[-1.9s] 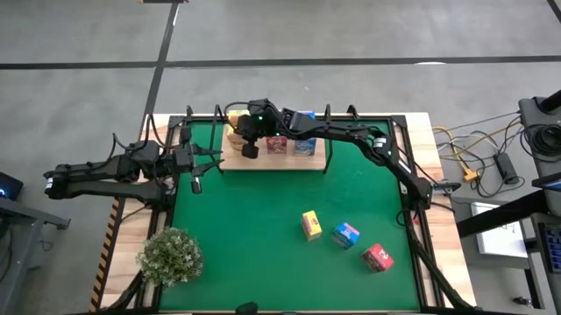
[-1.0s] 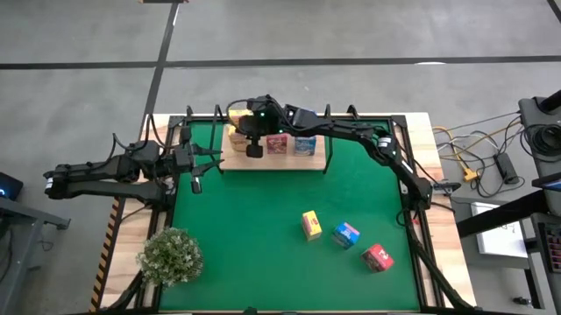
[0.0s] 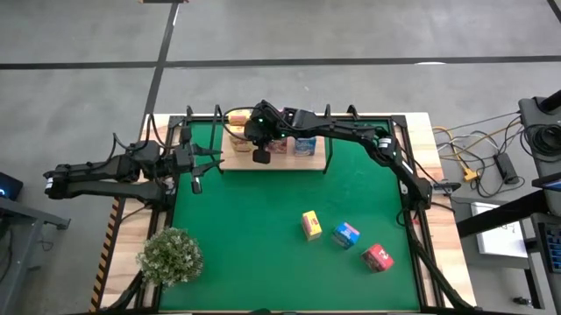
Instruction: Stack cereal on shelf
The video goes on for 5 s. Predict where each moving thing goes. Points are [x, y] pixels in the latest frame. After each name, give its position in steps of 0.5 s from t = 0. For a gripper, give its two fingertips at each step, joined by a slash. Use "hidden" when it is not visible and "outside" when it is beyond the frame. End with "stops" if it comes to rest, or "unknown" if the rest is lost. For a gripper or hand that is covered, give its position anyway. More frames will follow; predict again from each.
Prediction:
robot's left gripper: [223, 153]/[224, 158] [223, 153]/[224, 158] [223, 153]/[224, 159] [223, 153]/[224, 159] [223, 153]/[224, 159] [224, 152]/[225, 157] [242, 167]/[241, 173] stops
robot's right gripper: [248, 139]/[248, 139] [252, 141]/[252, 141] [251, 135]/[251, 135] [249, 133]/[249, 133] [251, 132]/[251, 132] [259, 156]/[259, 156] [303, 200]/[303, 200] [306, 221]/[310, 215] [309, 229]/[321, 217] stops

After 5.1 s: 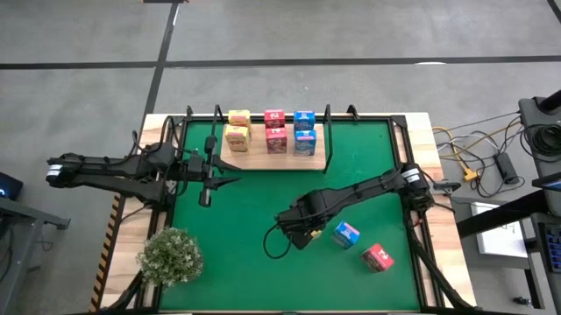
yellow cereal box: [311, 226] [309, 225] [308, 225] hidden [261, 164] [263, 160] [264, 157] [266, 154] [266, 151] [264, 152] [261, 152]
robot's right gripper: [307, 232]/[319, 220] [306, 231]/[314, 223] [303, 228]/[310, 220] [282, 208]/[286, 200] [261, 171]/[263, 162] [262, 155]/[263, 147] [261, 160]/[262, 152] [260, 158]/[261, 146] [261, 150]/[263, 139] [279, 151]/[279, 150] [273, 144]/[273, 144]

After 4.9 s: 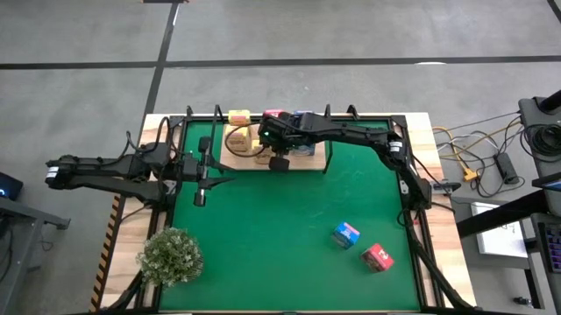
yellow cereal box: [262, 152] [256, 152] [253, 152] [251, 152] [248, 152] [242, 152] [239, 151] [237, 151] stops
robot's right gripper: [275, 145]/[275, 145] [267, 142]/[267, 142] [261, 140]/[261, 140] [267, 140]/[267, 140] [259, 148]/[259, 148] [251, 144]/[251, 144] [256, 146]/[256, 146] [248, 146]/[248, 146] [245, 144]/[246, 144] [237, 143]/[237, 143] [228, 145]/[228, 145]

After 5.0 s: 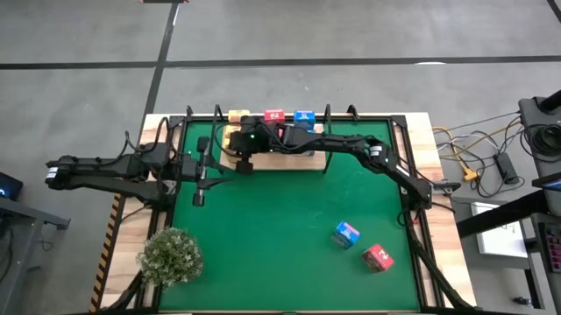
robot's right gripper: [228, 145]/[228, 145] [232, 147]/[232, 147] [232, 147]/[232, 147] [238, 149]/[238, 149] [237, 134]/[237, 133] [240, 129]/[240, 129] [241, 131]/[241, 131] [242, 130]/[242, 130] [243, 130]/[243, 130] [243, 139]/[243, 139] [253, 161]/[253, 161]

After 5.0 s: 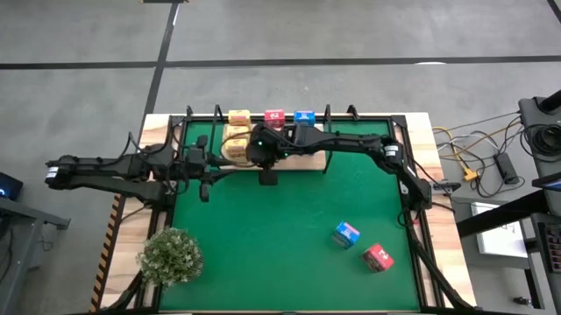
robot's left gripper: [235, 163]/[235, 169] [239, 166]/[239, 171] [243, 166]/[243, 171] [247, 167]/[247, 172] [248, 168]/[248, 173] [249, 168]/[249, 173] [253, 169]/[253, 174] [256, 169]/[257, 174] stops
robot's right gripper: [253, 161]/[253, 161] [258, 182]/[258, 182] [249, 192]/[249, 192] [246, 193]/[246, 193] [251, 197]/[251, 197] [266, 202]/[266, 202] [285, 199]/[285, 199] [305, 197]/[305, 197] [323, 201]/[323, 201] [331, 212]/[334, 204] [345, 242]/[353, 227]

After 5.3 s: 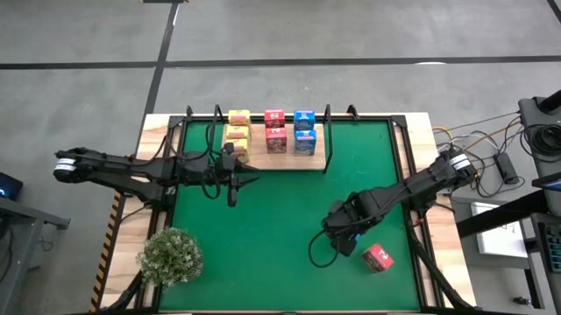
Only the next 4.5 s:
blue cereal box: [345, 235] [345, 235] [345, 235] [343, 233] [341, 232] [342, 230] [343, 230] [336, 230] [327, 226] [313, 213]
robot's right gripper: [347, 241]/[357, 226] [343, 244]/[351, 229] [344, 242]/[350, 231] [339, 238]/[343, 228] [335, 231]/[338, 221] [336, 232]/[340, 221] [337, 230]/[339, 222] [333, 229]/[334, 221] [324, 224]/[325, 215] [314, 212]/[315, 204]

